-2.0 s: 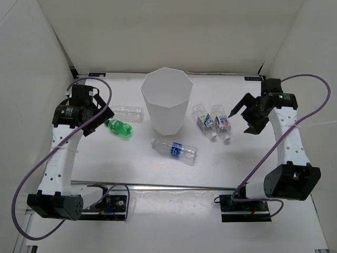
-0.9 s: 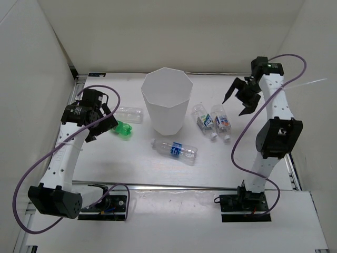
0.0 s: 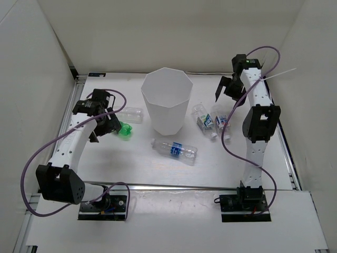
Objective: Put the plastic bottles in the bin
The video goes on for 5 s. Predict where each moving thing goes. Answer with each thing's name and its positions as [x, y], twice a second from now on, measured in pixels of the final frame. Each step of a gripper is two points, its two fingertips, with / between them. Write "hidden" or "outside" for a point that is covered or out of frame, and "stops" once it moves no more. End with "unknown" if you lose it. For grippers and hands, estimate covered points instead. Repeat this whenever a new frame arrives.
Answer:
clear bottle with orange and blue label: [221, 122] [222, 123] [221, 123] [222, 122] [227, 118] [236, 89] [209, 60] [173, 76] [166, 107] hidden hidden
clear bottle with green and blue label: [204, 121] [204, 121] [201, 121] [197, 119] stops
robot's right gripper: [217, 102]/[233, 108] [212, 110]/[228, 116] [214, 115]/[227, 118] [217, 115]/[231, 119] [220, 122]/[231, 125] [234, 77]/[246, 84] [198, 47]/[208, 50] [165, 63]/[177, 62] [179, 56]/[194, 57] [213, 87]/[225, 94] [196, 105]/[209, 111]

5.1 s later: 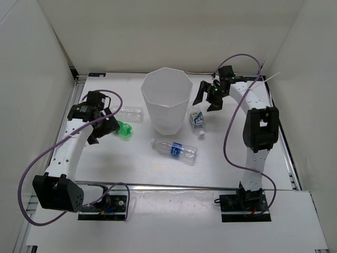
clear bottle with green and blue label: [197, 119] [195, 120] [196, 119] [198, 121] [221, 113] [225, 63] [201, 55] [178, 65] [169, 79] [164, 106] [164, 107]
robot's left gripper: [99, 141]/[116, 132] [98, 144]/[115, 135] [97, 144]/[114, 135] [97, 143]/[114, 134] [97, 142]/[115, 133] [100, 139]/[117, 130] [101, 138]/[118, 129] [101, 140]/[118, 131] [100, 143]/[117, 133] [100, 143]/[117, 134] [95, 136]/[105, 120]
robot's right gripper: [193, 105]/[207, 110] [190, 113]/[204, 116] [189, 114]/[204, 117] [193, 117]/[203, 120] [215, 110]/[225, 115] [224, 54]/[229, 61] [193, 51]/[197, 56] [171, 62]/[178, 63] [165, 68]/[176, 68] [172, 65]/[188, 64] [208, 64]/[226, 69]

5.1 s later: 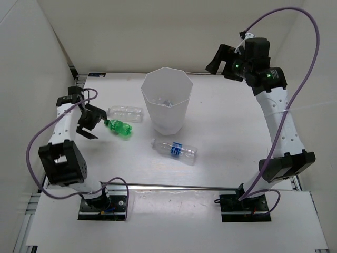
green bottle: [119, 127] [119, 127] [118, 128] [115, 129] [110, 118] [105, 66] [144, 57] [169, 86] [176, 100] stops
robot's left gripper: [97, 137]/[106, 122] [109, 133]/[117, 118] [112, 136]/[120, 122] [114, 139]/[120, 129] [110, 128]/[116, 118] [103, 70]/[109, 58] [144, 65]/[153, 59] [162, 82]/[178, 79] [130, 72]/[149, 67] [93, 105]/[101, 88] [115, 107]/[115, 91]
robot's right gripper: [207, 68]/[225, 73] [206, 77]/[223, 82] [205, 77]/[222, 82] [202, 79]/[219, 83] [201, 79]/[218, 84] [199, 80]/[215, 85] [206, 82]/[222, 87] [216, 85]/[234, 90] [216, 87]/[234, 93] [213, 91]/[230, 96] [211, 92]/[228, 98]

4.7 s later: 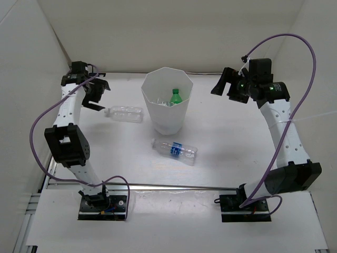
clear unlabelled bottle: [125, 113] [125, 113] [125, 112] [125, 113] [111, 77] [117, 48] [144, 64] [171, 84] [181, 86] stops
robot's left gripper: [104, 107]/[108, 91] [118, 109]/[118, 94] [123, 116]/[125, 102] [125, 119]/[128, 109] [113, 84]/[114, 73] [103, 37]/[105, 25] [151, 66]/[160, 62] [157, 75]/[174, 73] [97, 85]/[117, 77] [89, 106]/[108, 96] [88, 113]/[109, 105]
robot's right gripper: [212, 92]/[229, 97] [211, 93]/[228, 98] [215, 93]/[232, 99] [216, 93]/[233, 99] [215, 93]/[232, 99] [215, 95]/[231, 101] [215, 98]/[231, 105] [217, 103]/[234, 109] [206, 129]/[222, 132] [188, 150]/[202, 140] [174, 158]/[184, 143]

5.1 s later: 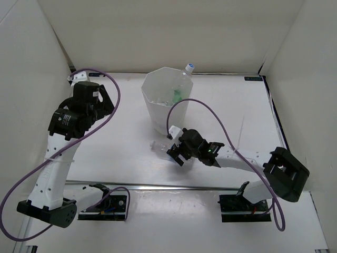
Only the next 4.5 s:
clear unlabelled bottle: [181, 86] [181, 86] [181, 86] [180, 93] stops
clear bottle with blue label: [173, 152] [173, 152] [173, 153] [174, 156] [161, 136] [150, 91] [156, 70] [155, 82] [160, 89] [161, 90]
robot's left gripper: [89, 114]/[109, 106] [89, 116]/[110, 108] [88, 119]/[108, 112] [86, 123]/[107, 115] [89, 123]/[109, 115] [91, 122]/[110, 114] [86, 124]/[106, 115] [86, 124]/[106, 116] [86, 124]/[106, 116] [87, 117]/[106, 107]
robot's right gripper: [174, 156]/[184, 142] [173, 159]/[182, 145] [173, 157]/[179, 149] [174, 160]/[180, 152] [161, 148]/[167, 137] [144, 89]/[154, 79] [155, 76]/[165, 70] [151, 88]/[163, 81] [154, 86]/[171, 77] [232, 59]/[253, 67]

